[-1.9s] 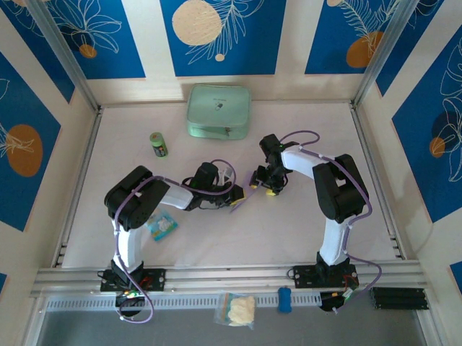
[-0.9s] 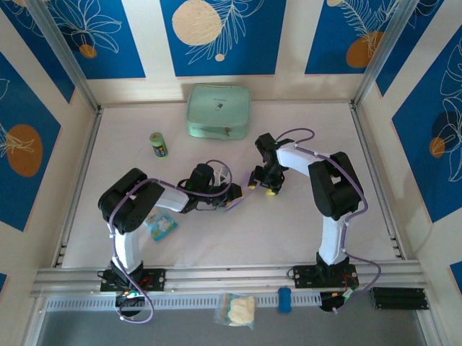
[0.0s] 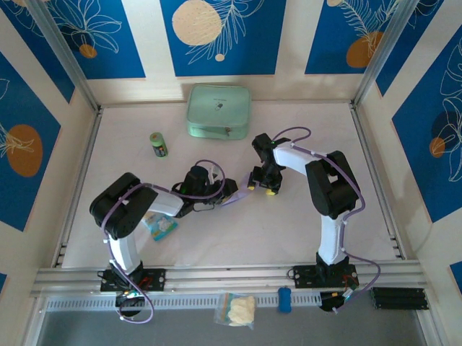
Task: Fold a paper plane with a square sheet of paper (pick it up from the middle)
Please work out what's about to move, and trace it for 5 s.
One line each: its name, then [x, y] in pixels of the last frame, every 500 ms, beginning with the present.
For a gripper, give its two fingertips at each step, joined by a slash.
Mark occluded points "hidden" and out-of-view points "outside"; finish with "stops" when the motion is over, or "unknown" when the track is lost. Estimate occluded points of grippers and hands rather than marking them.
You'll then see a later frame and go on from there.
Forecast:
robot's left gripper: [232, 192]/[238, 187] [229, 190]/[236, 190] [229, 197]/[236, 198] [230, 199]/[233, 200] [228, 202]/[231, 202] [229, 202]/[231, 202] [230, 202]/[232, 202] [231, 202]/[233, 201] [231, 202]/[233, 201] [223, 202]/[230, 199] [231, 198]/[233, 197]
robot's right gripper: [255, 191]/[269, 195] [255, 191]/[269, 194] [255, 191]/[269, 195] [255, 191]/[269, 194] [254, 191]/[269, 194] [251, 188]/[266, 192] [240, 186]/[253, 190] [241, 189]/[253, 192] stops

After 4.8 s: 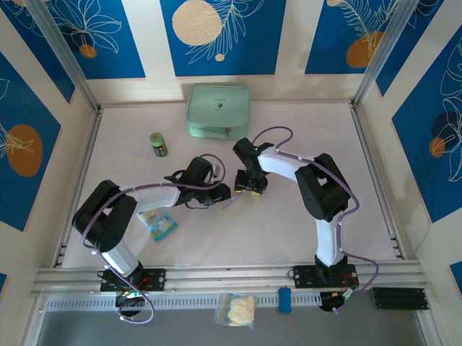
robot's left gripper: [226, 198]/[230, 197] [233, 199]/[235, 199] [231, 200]/[232, 200] [231, 202]/[232, 202] [230, 203]/[231, 203] [230, 203]/[231, 203] [229, 203]/[229, 203] [227, 206]/[228, 205] [226, 207]/[227, 207] [222, 211]/[223, 211] [228, 202]/[229, 202]

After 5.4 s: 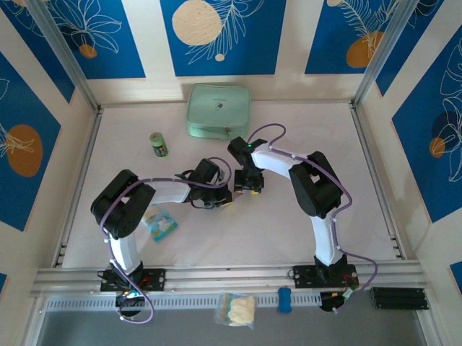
robot's right gripper: [244, 193]/[255, 194] [244, 186]/[257, 188] [242, 186]/[246, 187] [238, 192]/[239, 192] [238, 192]/[238, 192] [237, 191]/[237, 191] [242, 188]/[242, 188] [247, 184]/[247, 184] [256, 175]/[256, 175] [269, 166]/[269, 166] [252, 174]/[252, 174]

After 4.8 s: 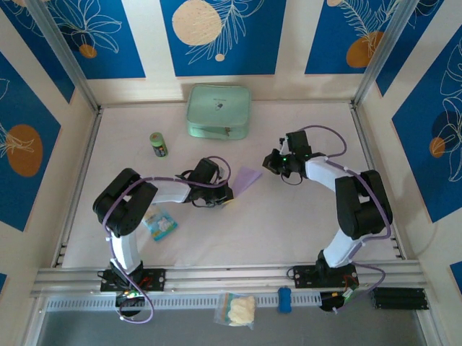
purple paper plane: [242, 183] [242, 183] [240, 182] [239, 182] [238, 182] [239, 183] [240, 185] [240, 185] [242, 185] [238, 183] [225, 179]
robot's left gripper: [232, 199]/[232, 198] [232, 199]/[232, 199] [240, 188]/[240, 188] [238, 193]/[238, 193] [231, 201]/[231, 201] [220, 212]/[220, 212] [195, 184]/[210, 180] [167, 181]/[190, 176] [165, 187]/[188, 182] stops
robot's right gripper: [265, 165]/[265, 165] [248, 183]/[248, 183] [247, 181]/[247, 181] [247, 181]/[247, 181] [246, 182]/[246, 182] [245, 182]/[245, 182] [241, 165]/[251, 166] [232, 177]/[247, 178] [239, 185]/[248, 186] [243, 184]/[248, 185] [245, 181]/[245, 181]

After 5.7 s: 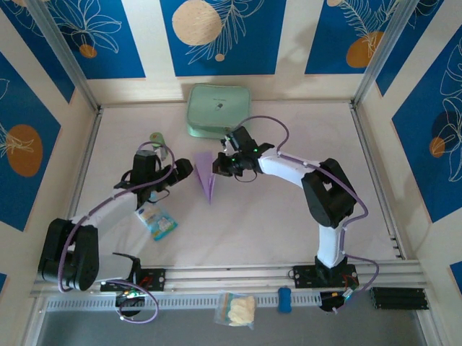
purple paper plane: [206, 173] [219, 182] [224, 184] [224, 184] [224, 184] [224, 185] [224, 185] [225, 185] stops
robot's left gripper: [172, 177]/[190, 167] [191, 182]/[201, 174] [208, 185]/[217, 178] [214, 180]/[220, 177] [214, 182]/[218, 180] [214, 184]/[215, 184] [212, 185]/[212, 184] [208, 188]/[208, 188] [207, 182]/[212, 179] [219, 190]/[226, 186] [219, 191]/[228, 188]
robot's right gripper: [215, 171]/[215, 171] [227, 182]/[227, 182] [231, 183]/[232, 184] [231, 183]/[232, 184] [232, 184]/[233, 184] [231, 181]/[234, 182] [235, 181]/[235, 181] stops

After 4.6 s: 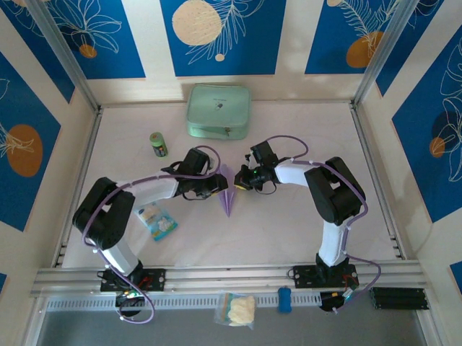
purple paper plane: [227, 187] [227, 187] [227, 187] [228, 189] [229, 189] [229, 189] [228, 186] [229, 161] stops
robot's left gripper: [220, 191]/[227, 187] [218, 192]/[228, 188] [222, 195]/[232, 192] [224, 196]/[235, 194] [224, 198]/[232, 197] [223, 198]/[228, 197] [226, 195]/[226, 195] [227, 166]/[227, 166] [225, 165]/[227, 165] [222, 167]/[228, 168] [221, 169]/[230, 168]
robot's right gripper: [236, 184]/[236, 184] [236, 184]/[236, 184] [236, 184]/[236, 184] [235, 185]/[235, 185] [234, 185]/[234, 185] [234, 185]/[234, 185] [235, 178]/[241, 181] [259, 167]/[272, 173] [266, 169]/[279, 176] stops

